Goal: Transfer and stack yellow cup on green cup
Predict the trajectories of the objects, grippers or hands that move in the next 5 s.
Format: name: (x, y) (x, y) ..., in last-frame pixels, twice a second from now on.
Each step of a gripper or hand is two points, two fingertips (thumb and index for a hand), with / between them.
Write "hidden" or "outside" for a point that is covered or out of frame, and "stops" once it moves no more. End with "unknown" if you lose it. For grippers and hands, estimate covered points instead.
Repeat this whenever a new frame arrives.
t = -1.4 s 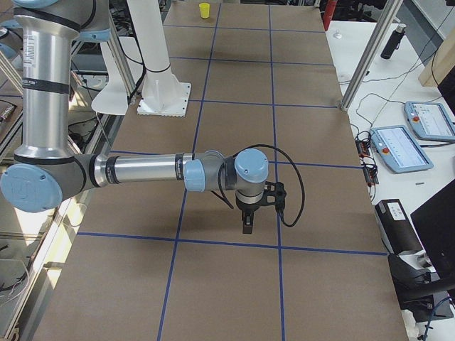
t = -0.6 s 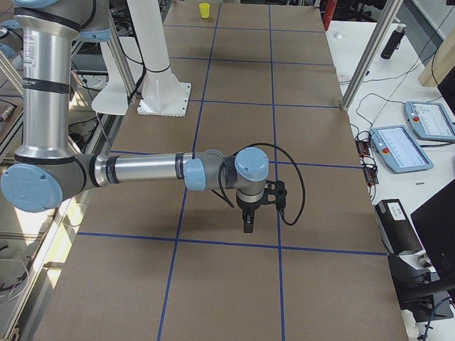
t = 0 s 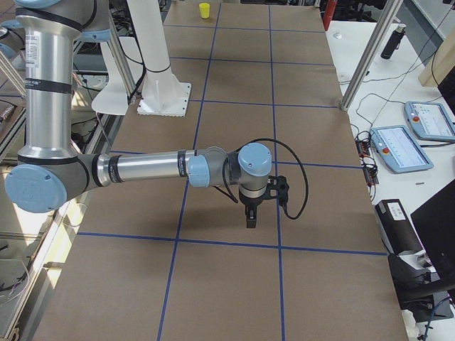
human hand: outside outside outside (432, 16)/(434, 22) (430, 15)/(432, 21) (428, 14)/(430, 20) (428, 13)/(429, 18) (427, 12)/(428, 18) (426, 11)/(427, 18) (432, 8)/(434, 15) (435, 6)/(439, 14)
robot's left gripper: outside outside outside outside/(214, 4) (200, 11)/(211, 14) (198, 11)/(210, 13) (199, 10)/(209, 11) (199, 8)/(209, 10) (198, 6)/(209, 8) (199, 6)/(207, 7) outside

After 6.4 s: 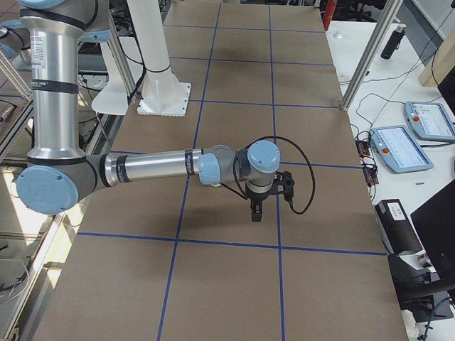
yellow cup: hidden hidden (289, 20) (281, 33) (265, 50) hidden hidden hidden hidden hidden hidden
robot's left gripper: outside outside (289, 17)/(290, 23) (281, 38)/(278, 44) (267, 53)/(261, 56) (257, 70)/(250, 71) (249, 80)/(240, 81) (246, 85)/(237, 86) stops
robot's right gripper: (253, 193)/(255, 216) (254, 186)/(256, 209) (266, 169)/(271, 189) (268, 143)/(274, 162) (262, 114)/(266, 130) (257, 92)/(259, 107) (249, 78)/(250, 94) (248, 77)/(248, 93) (247, 80)/(248, 94) (245, 81)/(245, 95) (243, 82)/(243, 94)

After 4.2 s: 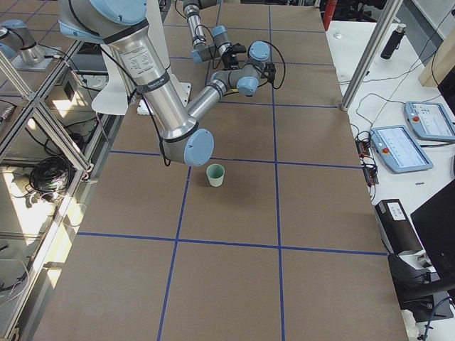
robot's left gripper: (244, 86)/(234, 87) (244, 86)/(235, 88) (245, 86)/(235, 88) (245, 86)/(235, 88) (245, 86)/(235, 88) (245, 86)/(235, 88) (245, 85)/(234, 87) (247, 83)/(233, 85) (249, 82)/(236, 84) (257, 70)/(246, 75) (268, 54)/(258, 61)
robot's right gripper: (246, 80)/(247, 94) (244, 81)/(244, 94) (242, 83)/(242, 93) (241, 85)/(241, 92) (241, 88)/(241, 92) (241, 88)/(241, 90) (241, 87)/(241, 88) (246, 90)/(246, 91) (265, 100)/(265, 101) (276, 111)/(276, 112) (257, 137)/(257, 138)

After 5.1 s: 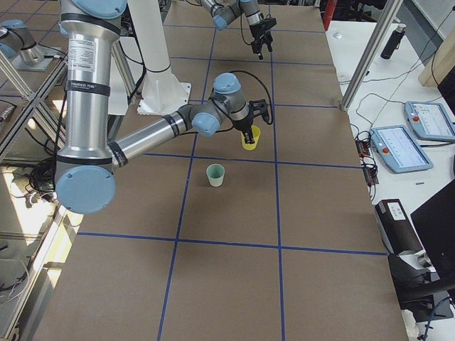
yellow cup: (250, 138) (236, 150) (222, 162) (220, 164) (218, 167) (216, 169) (215, 173) (215, 173) (215, 173) hidden hidden
robot's left gripper: (269, 52)/(260, 59) (272, 47)/(264, 55) (272, 48)/(264, 55) (272, 48)/(264, 56) (273, 48)/(265, 55) (273, 48)/(265, 55) (278, 41)/(270, 49) (291, 4)/(282, 12) outside outside outside
robot's right gripper: (252, 142)/(253, 142) (230, 164)/(230, 165) (224, 165)/(224, 166) (221, 168)/(221, 169) (220, 168)/(220, 168) (219, 168)/(220, 169) (219, 156)/(223, 171) (234, 153)/(239, 170) (260, 158)/(263, 178) (262, 192)/(267, 216) (252, 206)/(255, 231)

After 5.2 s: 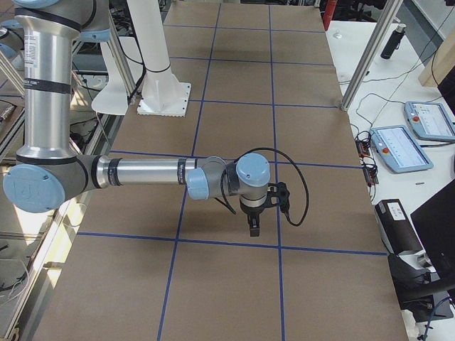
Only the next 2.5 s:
robot's right gripper: (251, 207)/(254, 231) (251, 207)/(252, 231) (249, 209)/(250, 233) (249, 210)/(250, 235) (245, 203)/(245, 227) (241, 204)/(240, 228)

